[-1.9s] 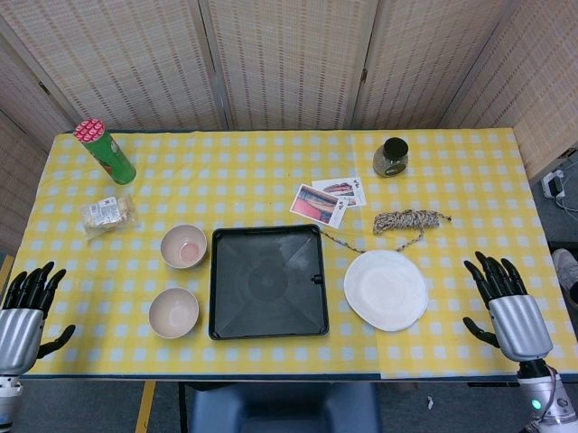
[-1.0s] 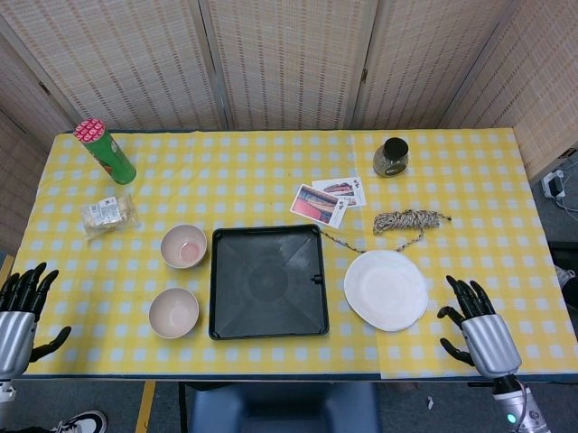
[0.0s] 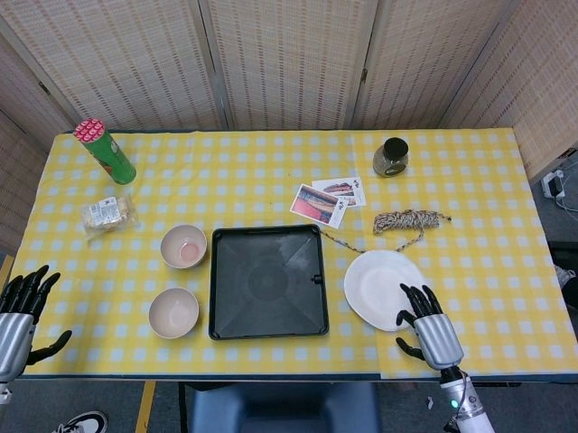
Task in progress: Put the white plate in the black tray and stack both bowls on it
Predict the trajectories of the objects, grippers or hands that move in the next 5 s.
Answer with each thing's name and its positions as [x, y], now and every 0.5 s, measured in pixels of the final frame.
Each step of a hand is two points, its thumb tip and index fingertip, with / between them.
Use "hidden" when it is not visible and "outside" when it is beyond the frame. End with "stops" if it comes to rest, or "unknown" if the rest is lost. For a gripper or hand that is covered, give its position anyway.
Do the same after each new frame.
white plate: [386, 290] [386, 290] [386, 289] [386, 286] [387, 277] [348, 273] [299, 273] [266, 277] [266, 282] stops
left robot hand: [70, 332]/[59, 274] [69, 333]/[58, 275] [68, 333]/[58, 275] [68, 332]/[56, 274] [71, 333]/[60, 275] [71, 333]/[61, 275] [68, 332]/[56, 274] [64, 329]/[51, 271] [63, 327]/[49, 270] [65, 329]/[52, 272] [93, 350]/[93, 294]
right robot hand: [397, 339]/[398, 323] [395, 336]/[395, 321] [393, 332]/[393, 319] [396, 325]/[395, 315] [405, 312]/[405, 303] [370, 306]/[369, 297] [320, 300]/[317, 293] [285, 299]/[279, 292] [294, 307]/[265, 272] [312, 316]/[284, 276] [396, 337]/[379, 286]

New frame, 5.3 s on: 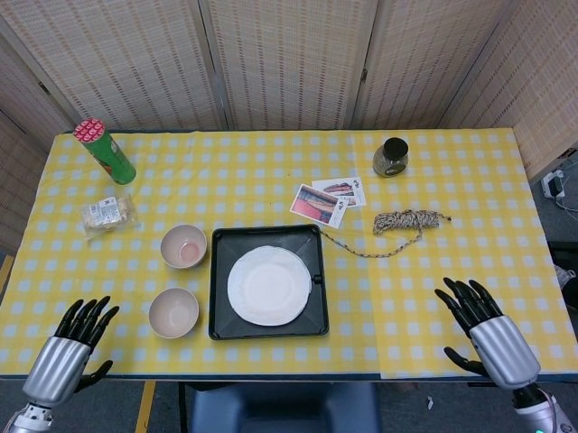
beige bowl: [173, 313] [173, 313] [173, 313] [173, 313] [173, 313] [175, 312] [179, 311] [186, 308] [201, 303] [241, 296] [263, 286]
left robot hand: [110, 363]/[117, 308] [133, 363]/[140, 328] [148, 354]/[153, 332] [162, 349]/[167, 330] [173, 346]/[178, 330] [176, 339]/[177, 331] [173, 337]/[172, 332] [180, 334]/[179, 329] [195, 329]/[195, 324] [232, 318]/[234, 311] [254, 307]/[258, 298]
right robot hand: [446, 349]/[436, 291] [445, 348]/[435, 290] [442, 345]/[431, 288] [440, 344]/[428, 287] [439, 344]/[426, 287] [438, 346]/[423, 289] [437, 346]/[422, 290] [437, 347]/[422, 290] [437, 347]/[423, 290] [444, 345]/[432, 287] [459, 335]/[454, 274]

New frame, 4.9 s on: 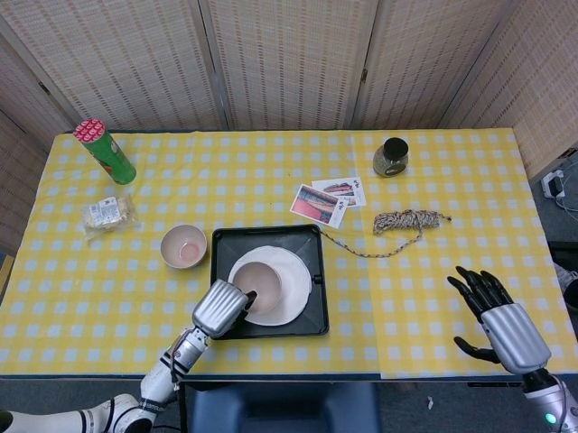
beige bowl: [256, 288] [274, 285] stops
beige bowl with pink centre: [183, 246] [183, 246] [183, 246] [183, 246] [183, 246] [183, 246] [186, 245] [197, 246] [225, 259] [266, 278] [272, 279]
left robot hand: [248, 309]/[252, 300] [262, 305]/[268, 296] [263, 305]/[270, 293] [234, 296]/[243, 278] [189, 277]/[194, 258] [181, 273]/[185, 256] [184, 272]/[186, 259] [191, 271]/[191, 265] [216, 284]/[218, 278] [254, 303]/[256, 296] [261, 303]/[263, 295]
right robot hand: [456, 338]/[449, 278] [465, 331]/[462, 269] [465, 332]/[461, 271] [458, 338]/[453, 276] [451, 343]/[443, 282] [451, 343]/[442, 282] [452, 341]/[444, 281] [451, 343]/[442, 283] [449, 349]/[438, 289] stops

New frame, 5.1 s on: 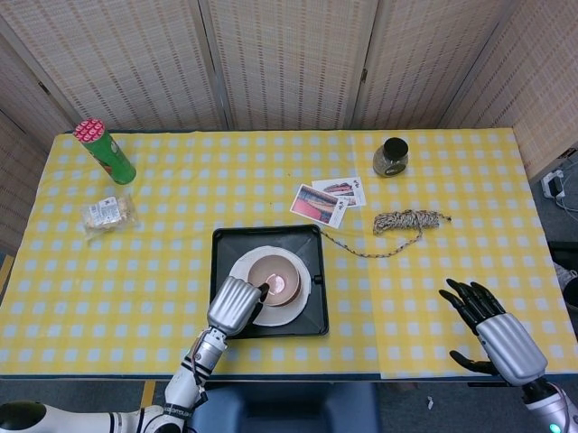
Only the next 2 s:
left robot hand: [262, 303]/[265, 295] [265, 303]/[268, 294] [263, 304]/[269, 290] [231, 295]/[236, 271] [134, 314]/[131, 270]

